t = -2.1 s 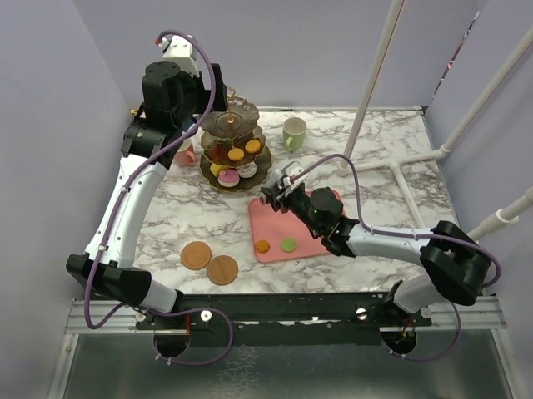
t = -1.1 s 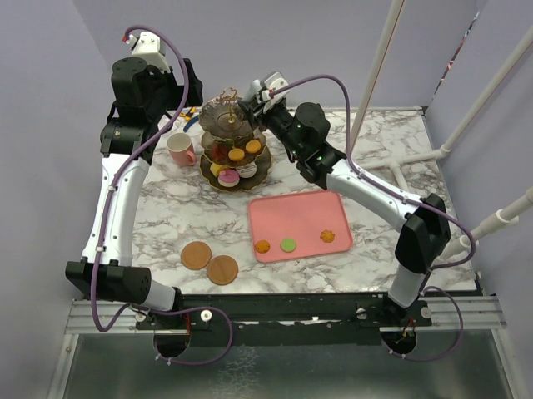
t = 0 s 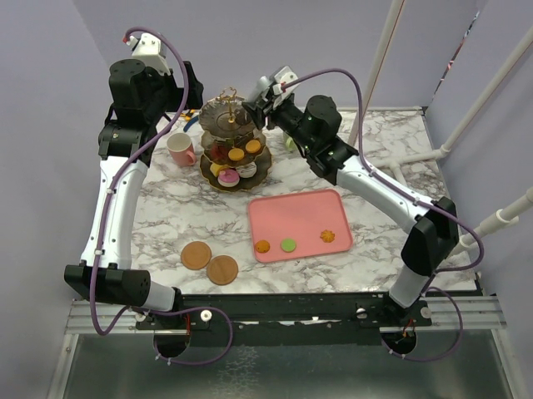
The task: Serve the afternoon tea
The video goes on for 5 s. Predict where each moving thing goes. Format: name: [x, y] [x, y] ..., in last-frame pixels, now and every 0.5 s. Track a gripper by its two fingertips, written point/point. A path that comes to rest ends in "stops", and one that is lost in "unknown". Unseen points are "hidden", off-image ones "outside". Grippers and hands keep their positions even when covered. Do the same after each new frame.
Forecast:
green cookie: [288, 245] [288, 245] [288, 245] [288, 245] [288, 245] [287, 243] [284, 234] hidden hidden hidden [225, 125]
serving tongs: [256, 96] [286, 158] [292, 209] [291, 220] [290, 227] [289, 225] [282, 208] [257, 165] [232, 123] [224, 106] [232, 113]
robot's left gripper: [167, 85]/[201, 85] [169, 86]/[203, 87] [169, 90]/[203, 92] [169, 91]/[203, 93] [169, 91]/[203, 93] [169, 90]/[203, 93] [169, 90]/[203, 93] [162, 85]/[197, 87] [154, 85]/[189, 85] stops
robot's right gripper: [243, 103]/[256, 91] [275, 157]/[287, 145] [286, 213]/[296, 203] [285, 225]/[295, 216] [284, 231]/[294, 220] [284, 230]/[291, 222] [274, 202]/[282, 194] [214, 122]/[224, 112] [211, 109]/[221, 101] [216, 114]/[226, 105] [217, 110]/[232, 97]

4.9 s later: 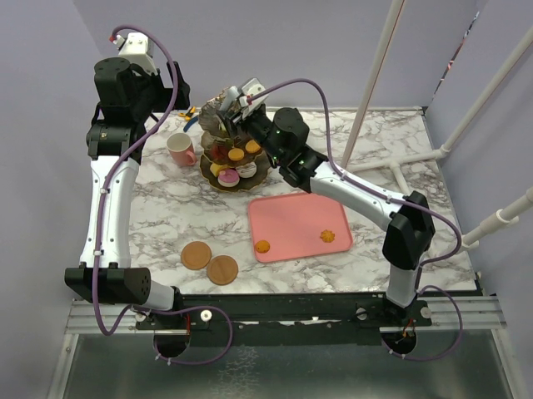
round orange cookie: [262, 246] [262, 246] [262, 246] [262, 246] [262, 246] [262, 246] [262, 246] [271, 238] stops
serving tongs: [227, 107] [253, 135] [265, 185] [264, 220] [263, 227] [262, 227] [266, 226] [272, 219] stops
robot's right gripper: [216, 111]/[231, 99] [236, 121]/[250, 107] [260, 200]/[268, 187] [258, 228]/[265, 216] [257, 232]/[263, 219] [256, 233]/[263, 220] [259, 230]/[266, 218] [266, 221]/[275, 210] [264, 224]/[272, 212] stops

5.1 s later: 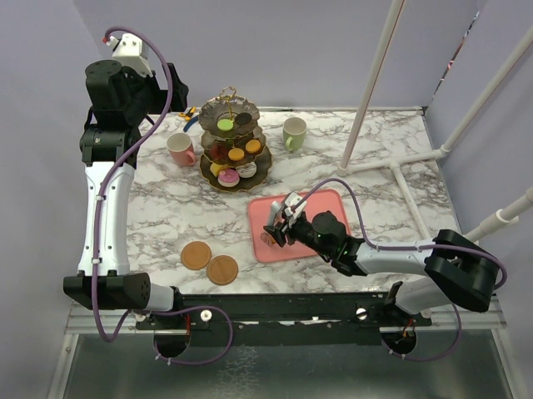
round orange cookie: [271, 238] [271, 238] [271, 234] [229, 170] [207, 120] stops
serving tongs: [272, 223] [272, 223] [274, 219] [240, 155] [217, 108] [214, 105] [213, 109] [219, 110] [252, 129] [305, 187] [327, 204]
robot's right gripper: [265, 226]/[274, 213] [266, 225]/[273, 216] [267, 220]/[275, 211] [238, 166]/[247, 155] [204, 101]/[213, 89] [202, 108]/[211, 98] [204, 112]/[214, 102] [210, 112]/[222, 99] [241, 131]/[252, 118] [298, 190]/[310, 182] [321, 203]/[335, 200]

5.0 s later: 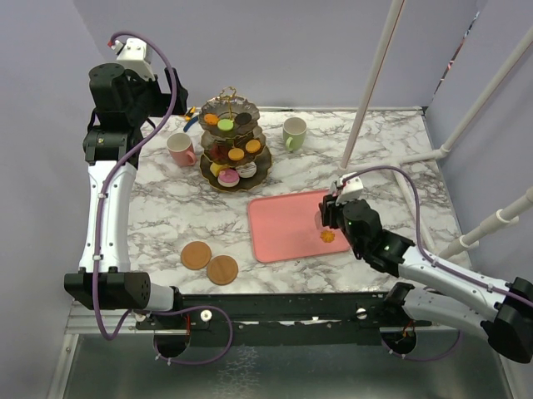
flower-shaped orange cookie: [327, 236] [327, 236] [327, 236] [326, 237] [319, 239] [305, 210] [271, 113] [254, 95] [243, 101] [240, 106] [240, 106]
serving tongs: [327, 204] [331, 211] [331, 213] [328, 215] [320, 218] [310, 193] [281, 94] [262, 74] [247, 79] [243, 81] [259, 80]
robot's right gripper: [321, 203]/[335, 200] [326, 211]/[340, 209] [326, 215]/[340, 212] [322, 213]/[335, 211] [314, 217]/[326, 213] [308, 201]/[320, 197] [274, 93]/[288, 87] [240, 82]/[252, 74] [233, 85]/[244, 77] [233, 89]/[246, 79] [244, 82]/[255, 73]

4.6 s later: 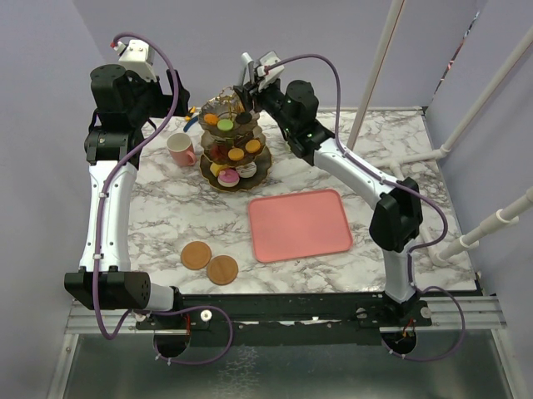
serving tongs: [243, 81] [263, 79] [279, 140] [291, 205] [291, 217] [290, 230] [290, 231] [290, 230] [290, 228] [294, 227] [307, 224]
pink tray: [300, 225] [300, 225] [300, 225] [300, 225] [300, 225] [300, 225] [300, 225] [300, 225] [300, 225] [305, 224] [320, 221]
robot's right gripper: [234, 87]/[247, 77] [250, 82]/[261, 73] [282, 140]/[290, 130] [286, 217]/[289, 208] [285, 230]/[286, 220] [288, 241]/[289, 214] [266, 213]/[282, 187] [238, 214]/[257, 198] [241, 206]/[248, 202] [246, 210]/[252, 207] [277, 205]/[278, 205]

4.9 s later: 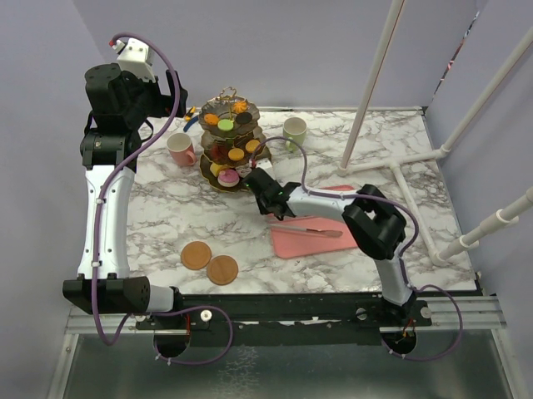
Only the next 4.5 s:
serving tongs: [304, 224] [321, 220] [334, 217] stops
pink tray: [316, 221] [335, 219] [351, 217] stops
round wooden coaster: [222, 269] [222, 269] [222, 269] [222, 269] [222, 269] [225, 266] [241, 247] [258, 228] [269, 219] [270, 219]
robot's left gripper: [150, 86]/[186, 91] [150, 86]/[186, 91] [152, 91]/[187, 97] [159, 112]/[192, 122] [168, 130]/[197, 146] [174, 163]/[197, 183] [176, 182]/[192, 208] [182, 210]/[190, 237] [198, 220]/[199, 248] [204, 216]/[205, 244]
robot's right gripper: [267, 205]/[268, 204] [295, 204]/[297, 204] [232, 220]/[254, 200] [236, 261]/[245, 243] [236, 260]/[246, 241] [233, 267]/[243, 247] [242, 249]/[254, 233] [268, 221]/[281, 208] [281, 214]/[295, 202] [278, 195]/[297, 184]

